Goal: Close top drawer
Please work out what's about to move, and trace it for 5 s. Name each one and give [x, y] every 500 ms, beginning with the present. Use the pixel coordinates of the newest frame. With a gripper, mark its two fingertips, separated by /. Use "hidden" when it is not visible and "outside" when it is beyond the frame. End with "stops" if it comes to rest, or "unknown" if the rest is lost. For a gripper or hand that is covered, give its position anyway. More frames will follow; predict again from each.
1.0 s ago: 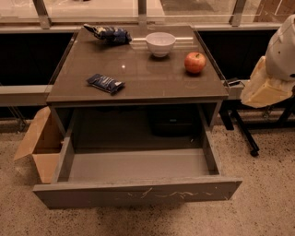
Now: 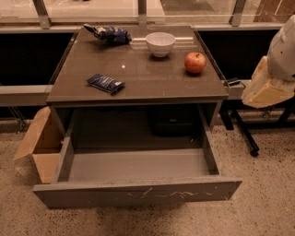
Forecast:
gray top drawer: [138, 157] [138, 157] [138, 157] [138, 157] [138, 157] [138, 157] [138, 157] [138, 156] [138, 155] [138, 149] [138, 141]
robot gripper: [242, 98]/[244, 103] [222, 111]/[231, 133] [197, 115]/[223, 185] [189, 123]/[214, 189] [166, 145]/[189, 199] [155, 176]/[165, 202] [148, 203]/[151, 207] [148, 206]/[151, 211] [153, 205]/[155, 210] [157, 188]/[165, 218] [166, 165]/[179, 222]

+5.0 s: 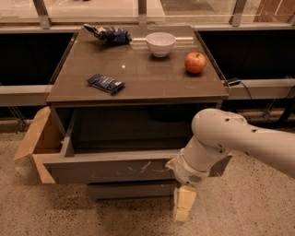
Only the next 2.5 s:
gray top drawer: [138, 141] [138, 139] [138, 139] [138, 139] [138, 137] [138, 130]
robot gripper: [166, 165]/[179, 222] [169, 165]/[179, 212] [172, 169]/[177, 191] [175, 171]/[177, 176] [178, 167]/[180, 175] [182, 149]/[187, 186]

